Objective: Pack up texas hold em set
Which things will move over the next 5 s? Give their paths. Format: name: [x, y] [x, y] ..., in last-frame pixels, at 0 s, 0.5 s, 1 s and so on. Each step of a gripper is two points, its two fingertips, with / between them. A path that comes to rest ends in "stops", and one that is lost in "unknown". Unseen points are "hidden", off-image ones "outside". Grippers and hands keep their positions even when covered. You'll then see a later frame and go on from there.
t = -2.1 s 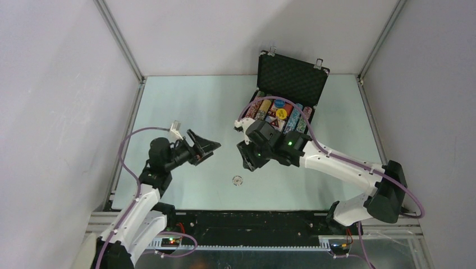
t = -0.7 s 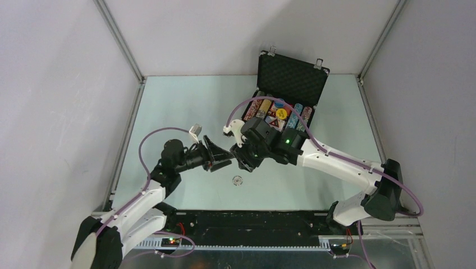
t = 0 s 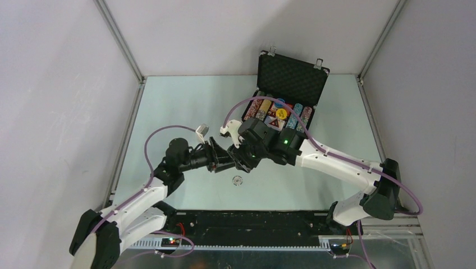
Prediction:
white poker chip: hidden hidden hidden hidden hidden hidden [242, 159] [241, 154] [240, 150] [239, 150] [246, 145]
robot's left gripper: [236, 163]/[239, 159] [238, 164]/[241, 161] [240, 164]/[242, 162] [241, 164]/[242, 162] [241, 164]/[242, 163] [242, 163]/[242, 163] [241, 161]/[241, 161] [239, 150]/[239, 150] stops
robot's right gripper: [238, 166]/[243, 159] [239, 167]/[243, 160] [239, 168]/[244, 160] [239, 168]/[244, 160] [239, 167]/[244, 160] [239, 168]/[244, 159] [239, 157]/[252, 145] [247, 153]/[254, 152] [242, 150]/[246, 149] [241, 149]/[244, 149] [240, 149]/[240, 149]

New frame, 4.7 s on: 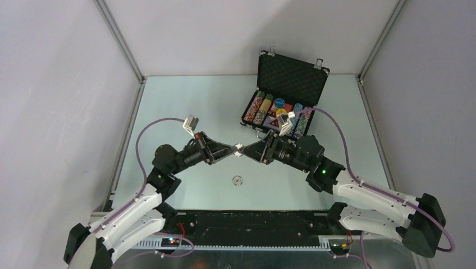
white poker chip: [239, 150] [253, 141] [300, 116] hidden hidden hidden hidden hidden hidden hidden hidden
robot's left gripper: [237, 148]/[237, 148] [237, 148]/[237, 146] [210, 142]/[222, 141] [197, 151]/[214, 150] stops
robot's right gripper: [240, 149]/[242, 149] [255, 141]/[255, 141] [300, 117]/[300, 117] [297, 126]/[297, 126] [298, 139]/[298, 139] [300, 135]/[300, 135] [299, 134]/[299, 134] [303, 129]/[303, 129] [300, 124]/[300, 124] [294, 131]/[294, 131] [296, 133]/[296, 133]

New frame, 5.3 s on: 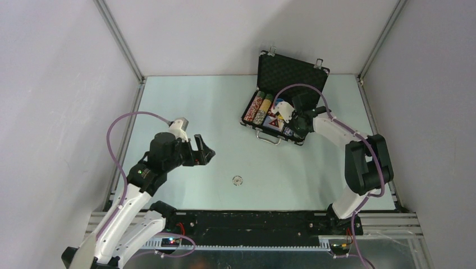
robot's left gripper: [196, 152]/[214, 152] [196, 152]/[214, 152] [196, 152]/[214, 152] [186, 152]/[206, 150] [170, 149]/[193, 146] [170, 149]/[193, 147] [171, 149]/[193, 147] [171, 149]/[193, 147] [171, 149]/[193, 147] [171, 149]/[193, 147] [174, 145]/[195, 141]
robot's right gripper: [299, 133]/[299, 133] [300, 134]/[302, 131] [291, 124]/[295, 119] [254, 144]/[273, 134] [239, 166]/[259, 162] [230, 176]/[248, 173] [228, 178]/[245, 175] [230, 181]/[244, 177] [234, 182]/[244, 179] [235, 181]/[243, 179] [235, 178]/[241, 176]

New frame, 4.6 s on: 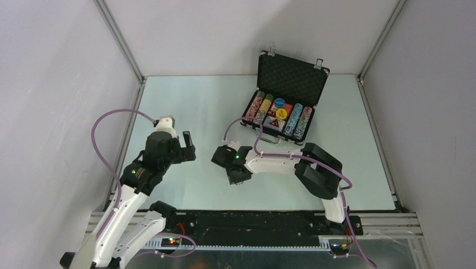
robot's left gripper: [171, 149]/[193, 147] [174, 144]/[196, 140] [173, 145]/[195, 140] [172, 147]/[193, 142] [172, 147]/[193, 142] [179, 151]/[198, 145] [194, 154]/[210, 147] [217, 155]/[227, 147] [227, 153]/[235, 146] stops
robot's right gripper: [235, 181]/[242, 179] [235, 179]/[242, 176] [232, 181]/[244, 176] [234, 180]/[243, 177] [234, 180]/[241, 177] [238, 178]/[245, 176] [248, 171]/[255, 168] [253, 164]/[259, 161] [253, 161]/[260, 158] [260, 152]/[269, 151] [262, 149]/[274, 148]

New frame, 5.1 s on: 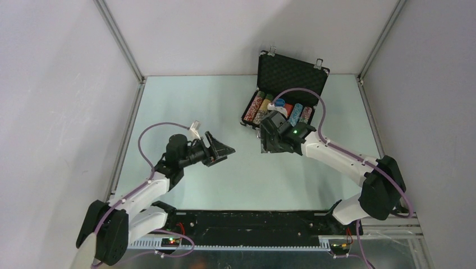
white poker chip: hidden hidden hidden hidden [350, 160] [348, 160] [339, 161] [334, 161] hidden hidden [334, 161]
robot's left gripper: [227, 156]/[234, 150] [225, 157]/[234, 151] [225, 154]/[234, 148] [226, 156]/[237, 149] [226, 156]/[237, 149] [226, 155]/[236, 149] [226, 155]/[236, 149] [223, 158]/[233, 153] [215, 151]/[226, 148] [205, 150]/[218, 148] [200, 150]/[215, 149]
robot's right gripper: [264, 148]/[277, 147] [322, 143]/[336, 153] [351, 149]/[362, 165] [356, 152]/[365, 167] [354, 151]/[361, 162] [349, 152]/[355, 161] [339, 151]/[345, 159] [333, 158]/[339, 165] [327, 166]/[334, 173] [325, 164]/[332, 172] [344, 156]/[351, 165]

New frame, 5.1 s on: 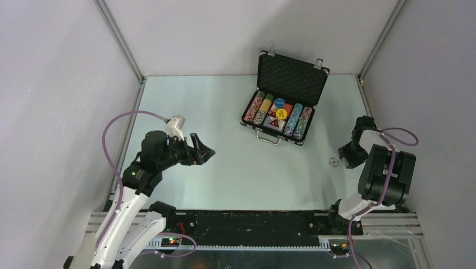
white poker chip: [334, 161] [334, 161] [325, 162] [307, 164] [289, 163] [274, 159] stops
robot's right gripper: [342, 158]/[348, 167] [337, 156]/[342, 162] [328, 158]/[333, 163] [308, 159]/[313, 163] [287, 162]/[292, 165] [269, 162]/[274, 165] [274, 159]/[292, 163] [268, 157]/[284, 158] [269, 158]/[280, 158] stops

